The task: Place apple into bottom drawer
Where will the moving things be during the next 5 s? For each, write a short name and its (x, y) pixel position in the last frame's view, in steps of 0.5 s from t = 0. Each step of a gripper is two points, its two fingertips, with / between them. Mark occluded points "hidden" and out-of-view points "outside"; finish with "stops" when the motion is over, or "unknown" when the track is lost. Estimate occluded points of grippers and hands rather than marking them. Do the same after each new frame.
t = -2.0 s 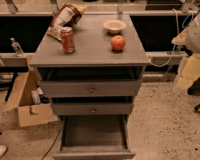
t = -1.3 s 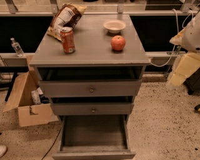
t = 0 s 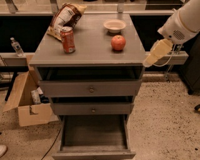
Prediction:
red apple: (118, 43) (118, 43) (118, 43) (118, 43) (118, 43) (118, 43) (116, 44) (113, 44) (112, 42) (114, 46) (118, 55)
robot gripper: (146, 65)/(158, 31) (134, 57)/(150, 30) (125, 52)/(143, 29) (119, 50)/(137, 29) (113, 49)/(130, 28) (110, 50)/(125, 29) (110, 50)/(119, 34) (110, 49)/(113, 39) (109, 47)/(112, 38) (112, 52)/(116, 40) (116, 63)/(120, 49)

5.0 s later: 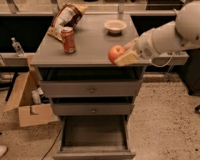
red apple: (118, 55) (118, 59) (119, 67) (119, 90) (119, 98) (117, 105) (112, 118) (107, 126) (107, 127) (106, 130) (106, 132)
robot gripper: (116, 63)/(120, 49) (116, 67)/(121, 52) (118, 75)/(122, 60) (119, 99)/(121, 83) (119, 107)/(121, 91) (116, 114)/(119, 98) (112, 126)/(114, 110) (106, 134)/(109, 120) (107, 134)/(109, 121) (106, 137)/(108, 124) (105, 138)/(108, 127)

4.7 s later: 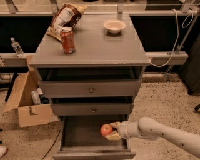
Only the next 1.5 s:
red apple: (107, 131) (106, 133) (105, 134) (103, 134)
robot gripper: (106, 137)/(108, 125) (105, 139)/(108, 128) (104, 140)/(107, 129) (102, 139)/(105, 129)

